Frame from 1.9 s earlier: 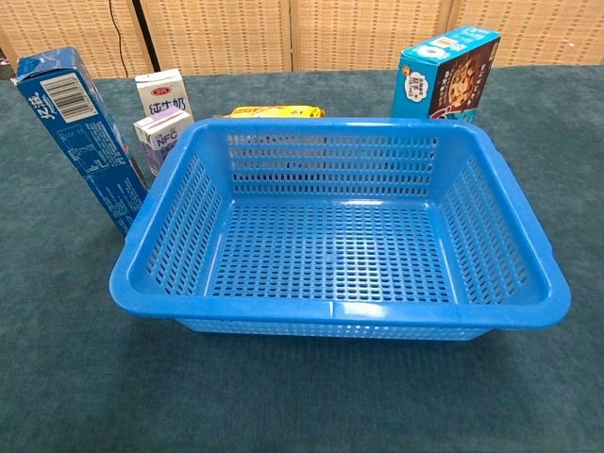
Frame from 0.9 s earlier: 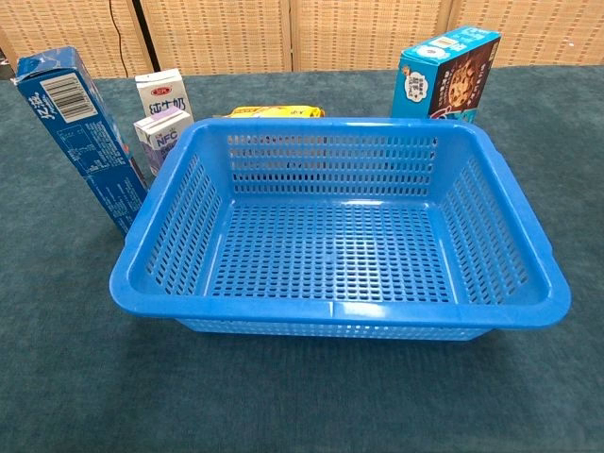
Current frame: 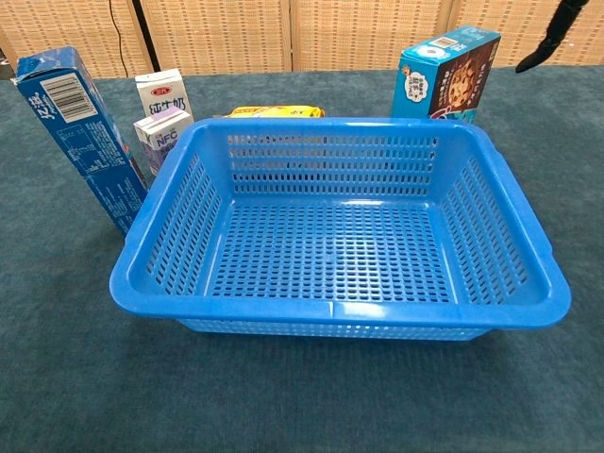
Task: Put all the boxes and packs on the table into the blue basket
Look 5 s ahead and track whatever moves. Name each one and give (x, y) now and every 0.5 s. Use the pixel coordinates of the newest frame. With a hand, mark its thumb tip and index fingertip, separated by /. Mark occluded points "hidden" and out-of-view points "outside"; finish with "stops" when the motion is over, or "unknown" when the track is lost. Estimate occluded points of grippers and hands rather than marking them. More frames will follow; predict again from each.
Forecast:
light blue cookie box: (440, 96) (430, 96) (418, 51) (389, 8) (396, 77) (423, 142) (421, 191) (394, 240) (389, 238) stops
left robot hand: outside outside outside outside outside outside outside outside outside (0, 104)/(13, 8) (49, 132)/(106, 9)
right robot hand: (517, 71)/(481, 0) (449, 79)/(403, 38) (439, 19)/(402, 9) outside outside (467, 122)/(386, 103) (488, 139)/(388, 81) (502, 109)/(391, 2) outside outside outside

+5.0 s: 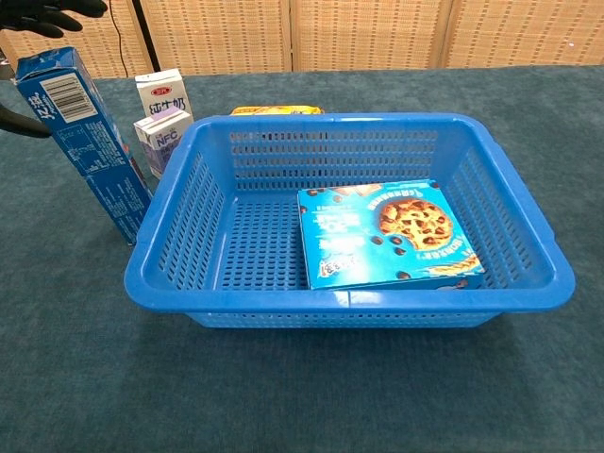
long blue and pink Oreo box: (91, 145) (95, 140) (91, 106) (157, 69) (313, 110) (405, 162) (418, 193) (417, 204) stops
left robot hand: (49, 132)/(106, 9) (82, 87)/(123, 12) (76, 26)/(102, 0) outside (297, 0)/(377, 11) (376, 65)/(406, 11) (314, 40)/(349, 4) (147, 28)/(184, 0) (126, 55)/(146, 0) (154, 80)/(161, 23) (176, 99)/(183, 47)

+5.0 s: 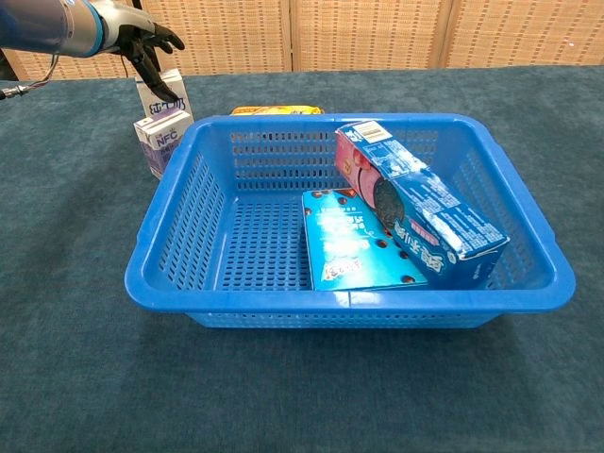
white milk carton: (167, 107) (165, 105) (172, 67) (230, 58) (267, 120) (281, 217) (261, 247) (257, 253) stops
left robot hand: (176, 99)/(183, 47) (172, 79)/(181, 72) (174, 35)/(185, 29) (230, 10)/(255, 8) (274, 75)/(305, 72) (287, 198)/(349, 154) (226, 113)/(274, 26) (115, 91)/(158, 0) (118, 133)/(163, 51) (150, 149)/(190, 84) (164, 132)/(188, 105)

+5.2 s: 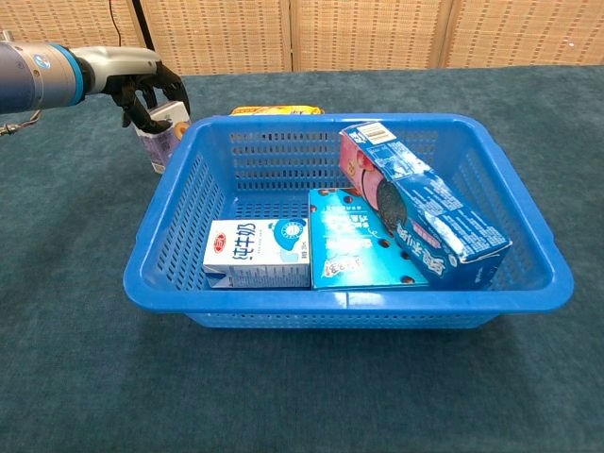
purple juice carton: (167, 137) (176, 100) (223, 45) (281, 166) (277, 235) (259, 266) stops
left robot hand: (170, 125)/(188, 113) (174, 82)/(195, 69) (212, 18)/(249, 0) (277, 157)/(332, 127) (264, 211)/(351, 119) (213, 107)/(258, 1) (157, 100)/(206, 3) (149, 127)/(186, 38) (173, 148)/(211, 64) (202, 143)/(243, 86) (219, 114)/(252, 98)

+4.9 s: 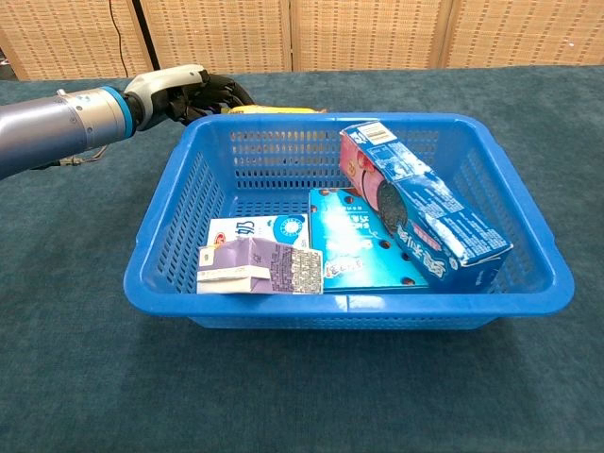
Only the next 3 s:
yellow cracker pack: (270, 135) (256, 97) (230, 14) (236, 79) (271, 171) (277, 181) (277, 181)
left robot hand: (219, 125)/(255, 108) (217, 74)/(240, 61) (191, 9)/(218, 7) (191, 28)/(228, 21) (232, 109)/(267, 86) (223, 111)/(264, 2) outside

